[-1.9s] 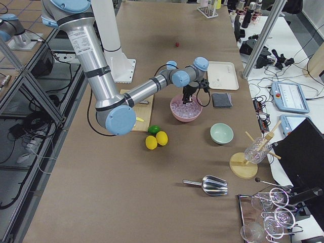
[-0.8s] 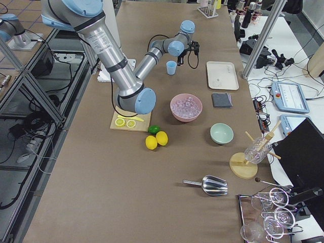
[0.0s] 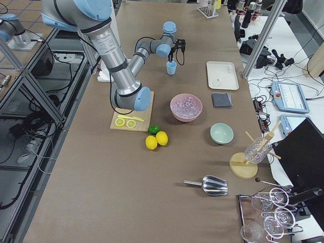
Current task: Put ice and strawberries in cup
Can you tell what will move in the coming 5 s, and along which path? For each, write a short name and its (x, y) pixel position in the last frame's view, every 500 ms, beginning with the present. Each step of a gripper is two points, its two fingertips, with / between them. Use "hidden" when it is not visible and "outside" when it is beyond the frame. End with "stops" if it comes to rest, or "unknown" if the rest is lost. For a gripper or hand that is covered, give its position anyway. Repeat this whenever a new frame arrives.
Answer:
robot's left gripper: outside outside outside outside (199, 7)/(199, 11) (191, 16)/(191, 18) (185, 25)/(184, 28) (181, 33)/(180, 38) (179, 39)/(177, 44) (179, 40)/(177, 46) (179, 42)/(178, 47)
robot's right gripper: (171, 59)/(171, 61) (169, 60)/(169, 62) (170, 56)/(170, 64) (177, 57)/(176, 67) (186, 66)/(186, 76) (191, 73)/(191, 84) (192, 76)/(192, 87) stops

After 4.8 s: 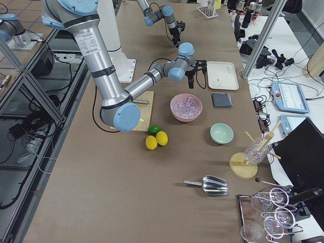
red strawberry: (177, 45) (177, 45) (177, 45) (177, 45) (180, 43) (182, 41) (183, 41) (178, 49) (174, 56) hidden hidden
robot's left gripper: (179, 41)/(177, 47) (179, 43)/(178, 46) (179, 42)/(177, 46) (179, 43)/(178, 45) (179, 39)/(178, 41) (183, 37)/(182, 38) (185, 39)/(184, 41) (176, 50)/(176, 51) (171, 56)/(171, 57) (173, 58)/(173, 60) (173, 57)/(173, 60)

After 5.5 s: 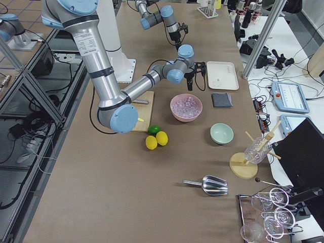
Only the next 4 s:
robot's left gripper: (181, 50)/(181, 55) (192, 40)/(193, 45) (199, 32)/(199, 35) (200, 22)/(199, 26) (195, 9)/(192, 13) outside outside outside outside
robot's right gripper: (190, 79)/(191, 90) (195, 86)/(197, 98) (197, 100)/(198, 113) (191, 120)/(191, 135) (183, 136)/(184, 153) (174, 146)/(175, 164) (173, 151)/(174, 168) (173, 151)/(174, 168) (176, 148)/(178, 166)

